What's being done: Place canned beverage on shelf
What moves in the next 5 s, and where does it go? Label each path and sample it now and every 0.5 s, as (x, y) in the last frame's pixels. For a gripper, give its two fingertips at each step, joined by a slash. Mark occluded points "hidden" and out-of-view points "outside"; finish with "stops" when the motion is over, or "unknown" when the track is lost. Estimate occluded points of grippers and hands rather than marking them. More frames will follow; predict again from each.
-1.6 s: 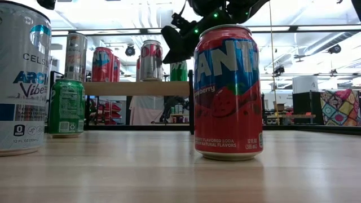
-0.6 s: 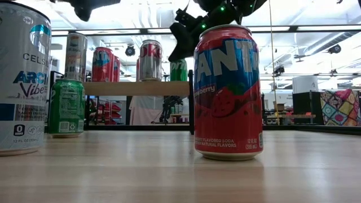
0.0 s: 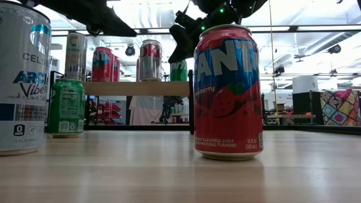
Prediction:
silver Diet Coke can: (151, 61) (151, 61) (151, 61) (151, 61) (148, 61) (144, 61) stops
robot's left gripper: (136, 35)/(136, 35) (144, 49)/(144, 49) (150, 52)/(150, 52) (149, 53)/(149, 53) (142, 40)/(142, 40) (131, 31)/(131, 31) (133, 45)/(133, 45) (136, 57)/(136, 57) (135, 58)/(135, 58) (133, 59)/(133, 59) (130, 50)/(130, 50)
robot's right gripper: (169, 62)/(169, 62) (169, 64)/(169, 64) (168, 63)/(168, 63) (167, 61)/(167, 61) (161, 63)/(161, 63) (153, 65)/(153, 65) (154, 64)/(154, 64) (160, 62)/(160, 62) stops

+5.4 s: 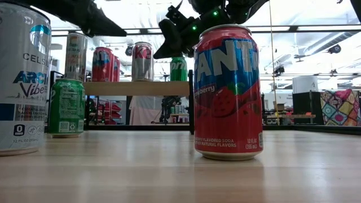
robot's left gripper: (126, 35)/(126, 35) (120, 15)/(120, 15) (115, 0)/(115, 0) stops
robot's right gripper: (154, 57)/(154, 57) (152, 57)/(152, 57) (148, 50)/(148, 50) (145, 41)/(145, 41) (144, 37)/(144, 37) (136, 42)/(136, 42) (144, 53)/(144, 53) (147, 56)/(147, 56) (146, 60)/(146, 60) stops

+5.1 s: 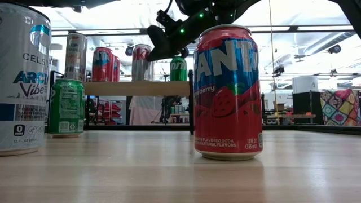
robot's left gripper: outside (115, 2)/(115, 2) (131, 35)/(131, 35) (138, 51)/(138, 51) (137, 54)/(137, 54) (137, 55)/(137, 55) (131, 54)/(131, 54) (134, 54)/(134, 54) stops
robot's right gripper: (148, 60)/(148, 60) (156, 58)/(156, 58) (158, 59)/(158, 59) (156, 56)/(156, 56) (153, 58)/(153, 58) (152, 58)/(152, 58) (152, 57)/(152, 57) (157, 59)/(157, 59) (155, 59)/(155, 59) stops

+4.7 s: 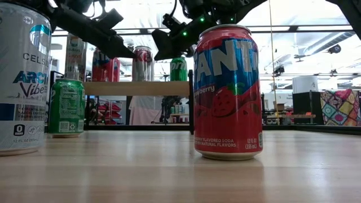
robot's left gripper: (134, 56)/(134, 56) (134, 56)/(134, 56) (135, 56)/(135, 56) (135, 56)/(135, 56) (135, 56)/(135, 56) (132, 41)/(132, 41) outside outside outside outside outside
robot's right gripper: (155, 59)/(155, 59) (153, 57)/(153, 57) (153, 57)/(153, 57) (154, 59)/(154, 59) (154, 60)/(154, 60) (156, 49)/(156, 49) (164, 20)/(164, 20) outside outside outside outside

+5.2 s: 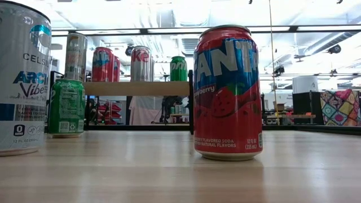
robot's right gripper: outside outside outside outside outside outside outside outside outside outside outside/(345, 91)

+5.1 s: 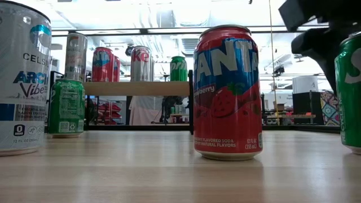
green Sprite can: (360, 92) (358, 79) (294, 44) (224, 30) (194, 32) (193, 32) (191, 32) (188, 30) (183, 24) (176, 17) (158, 9)
robot's left gripper: outside outside outside outside outside (159, 7)/outside (176, 35)/(187, 30) (185, 43)/(199, 40) (184, 40)/(196, 39) (179, 24)/(189, 19) outside
robot's right gripper: outside/(346, 97) outside/(353, 87) (311, 36)/(294, 50) (219, 23)/(216, 37) (199, 36)/(194, 42) (197, 34)/(193, 40) (195, 33)/(192, 39) (188, 28)/(188, 37) (186, 24)/(186, 36) outside/(183, 0) outside

